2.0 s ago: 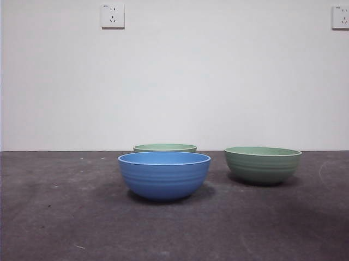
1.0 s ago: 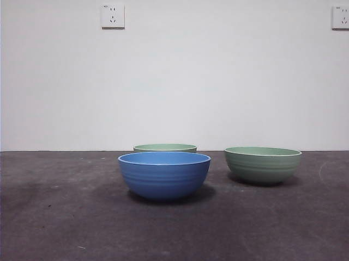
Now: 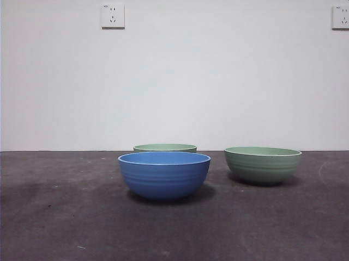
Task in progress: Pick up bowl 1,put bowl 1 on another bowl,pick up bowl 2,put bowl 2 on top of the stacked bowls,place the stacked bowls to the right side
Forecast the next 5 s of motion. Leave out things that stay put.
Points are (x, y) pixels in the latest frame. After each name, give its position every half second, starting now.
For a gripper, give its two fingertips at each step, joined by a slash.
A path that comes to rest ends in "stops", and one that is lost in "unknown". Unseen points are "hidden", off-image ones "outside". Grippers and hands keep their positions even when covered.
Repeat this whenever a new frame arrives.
green bowl: (263, 165) (263, 165) (263, 165) (263, 165) (262, 156) (241, 111) (173, 119) (164, 148) (162, 157) (165, 165) (162, 164)
left gripper: outside outside outside outside outside outside outside outside (37, 14)/(11, 43) (79, 48)/(45, 75) (138, 94)/(104, 107)
right gripper: outside (310, 45)/(348, 63) (290, 96)/(339, 116) (283, 143)/(322, 157) (290, 151)/(300, 157) (272, 109)/(280, 113) (206, 116)/(214, 118) (197, 144)/(206, 144) (193, 132)/(202, 133) (193, 104)/(200, 107) outside

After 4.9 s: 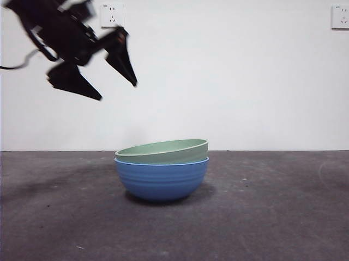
green bowl: (162, 164) (162, 164) (162, 164) (162, 164) (162, 164) (162, 164) (162, 164) (162, 164) (162, 164) (162, 164) (162, 150)
green bowl: hidden hidden (166, 148) (148, 98) (151, 86) (159, 129) (159, 147) (159, 148) (159, 148) (159, 148) (159, 130)
blue bowl: (162, 177) (162, 177) (162, 177) (162, 177) (162, 177) (162, 177) (162, 177) (162, 177) (162, 177) (162, 177) (162, 161)
left gripper: (136, 85)/(101, 99) (148, 127)/(115, 138) (146, 147)/(131, 151) (125, 95)/(117, 97) (130, 76)/(117, 79) (138, 123)/(126, 124) (144, 134)/(132, 133) (131, 54)/(108, 64) outside outside outside
right gripper: outside outside outside outside outside outside outside (231, 43)/(262, 61) (191, 117)/(232, 138) (191, 149)/(213, 167) (195, 141)/(209, 154)

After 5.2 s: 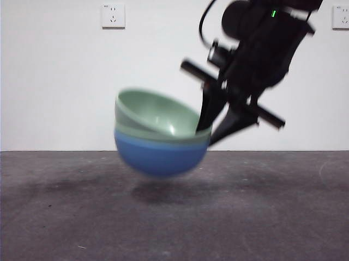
green bowl: (162, 142) (258, 117) (283, 156) (288, 158) stops
green bowl: (159, 120) (256, 100) (280, 139) (285, 141) stops
blue bowl: (162, 153) (257, 127) (283, 165) (288, 166) stops
right gripper: (196, 136)/(207, 146) (284, 114)/(296, 122) (309, 151)/(323, 159) (314, 152)/(335, 164) (324, 122)/(340, 131) (348, 50)/(348, 60) outside outside outside outside outside

